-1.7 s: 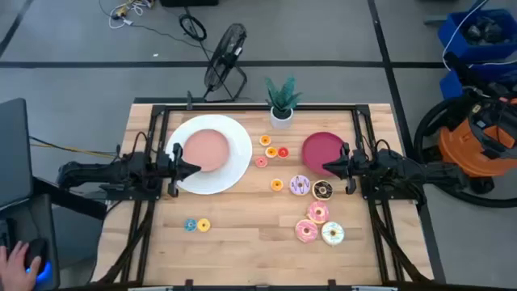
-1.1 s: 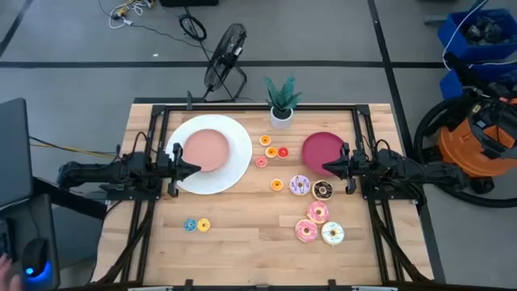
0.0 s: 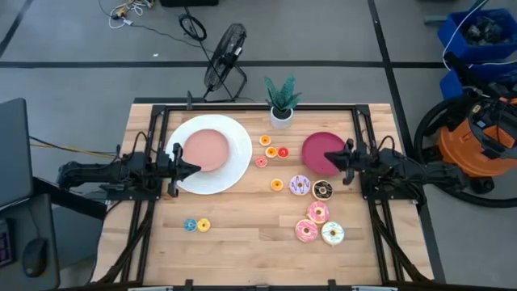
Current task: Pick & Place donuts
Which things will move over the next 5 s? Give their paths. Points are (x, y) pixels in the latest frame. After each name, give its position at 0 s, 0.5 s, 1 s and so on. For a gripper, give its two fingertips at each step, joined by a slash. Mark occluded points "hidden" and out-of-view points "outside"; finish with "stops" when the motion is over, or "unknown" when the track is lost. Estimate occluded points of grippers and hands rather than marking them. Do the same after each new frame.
small red donut with orange underside: (277, 185) (277, 185) (277, 185) (277, 185) (277, 185) (277, 185) hidden hidden (297, 167) (309, 159) (313, 156)
robot's right gripper: (324, 154)/(325, 152) (329, 142)/(329, 141) (317, 162)/(317, 160) (303, 171)/(303, 162) (282, 192)/(280, 181) (275, 194)/(273, 186) (277, 190)/(276, 184) (278, 186)/(278, 185) (297, 163)/(297, 163) (310, 158)/(310, 158) (312, 155)/(312, 155)

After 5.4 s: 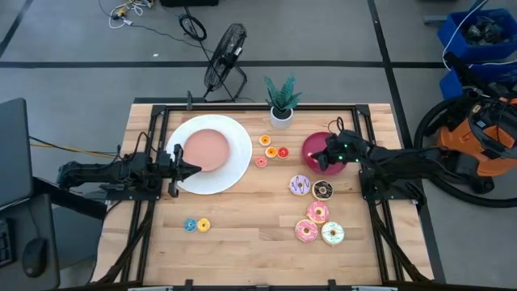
robot's right gripper: (311, 156)/(311, 156) (313, 152)/(314, 151) (315, 149)/(319, 146) (314, 154)/(317, 148) (313, 157)/(316, 151) (314, 155)/(315, 152) (310, 152)/(310, 152) stops

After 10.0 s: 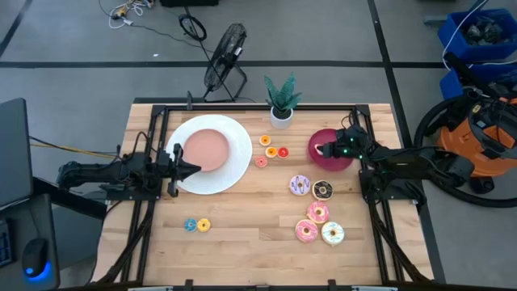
small red donut with orange underside: (318, 150) (300, 163) (269, 183) (262, 196) (264, 186) (263, 184) (260, 182) (255, 179) stops
robot's left gripper: (201, 168)/(201, 168) (202, 163)/(202, 163) (206, 162)/(206, 162) (206, 162)/(206, 163) (206, 162)/(206, 163) (206, 162)/(206, 163) (206, 163)/(206, 163) (216, 169)/(216, 169) (242, 177)/(242, 185) (253, 181)/(253, 192) (254, 178)/(254, 185)
robot's right gripper: (317, 147)/(318, 147) (299, 161)/(299, 161) (265, 186)/(265, 186) (261, 192)/(261, 192) (262, 190)/(263, 186) (266, 185)/(270, 177) (265, 180)/(265, 180) (260, 172)/(260, 172) (254, 176)/(254, 176) (258, 179)/(258, 179) (257, 180)/(257, 180)

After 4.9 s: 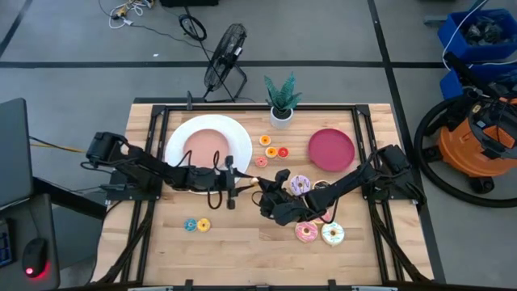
small red donut with orange underside: (254, 181) (252, 181) (249, 180) (254, 184) (256, 186) (257, 187) (258, 185) (288, 162) (321, 145) (326, 140) (327, 138)
robot's left gripper: (254, 178)/(254, 185) (252, 184)/(252, 185) (245, 182)/(245, 182) (253, 186)/(253, 186) (254, 186)/(254, 187) (255, 186)/(255, 187) (256, 183)/(255, 184) (245, 172)/(248, 182) (244, 168)/(246, 176) stops
robot's right gripper: (258, 179)/(258, 179) (256, 189)/(256, 186) (260, 200)/(262, 189) (258, 185)/(261, 180) (260, 183)/(262, 180) (260, 183)/(261, 181) (261, 183)/(261, 183) (294, 159)/(294, 159) (328, 141)/(328, 141) (330, 137)/(330, 137) (330, 132)/(336, 128)

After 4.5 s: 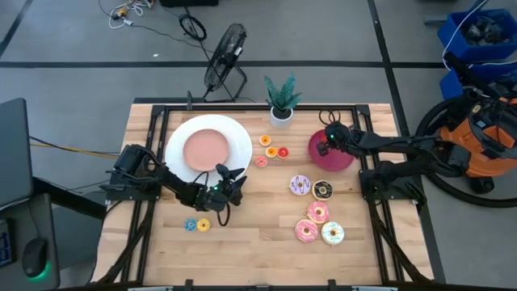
robot's right gripper: (330, 137)/(330, 137) (330, 132)/(336, 128) (293, 154)/(298, 146) (283, 148)/(288, 143) (284, 151)/(288, 146) (283, 153)/(286, 149) (285, 151)/(285, 150) (327, 144)/(327, 144) (339, 142)/(339, 142) (339, 136)/(339, 136) (341, 132)/(342, 131)

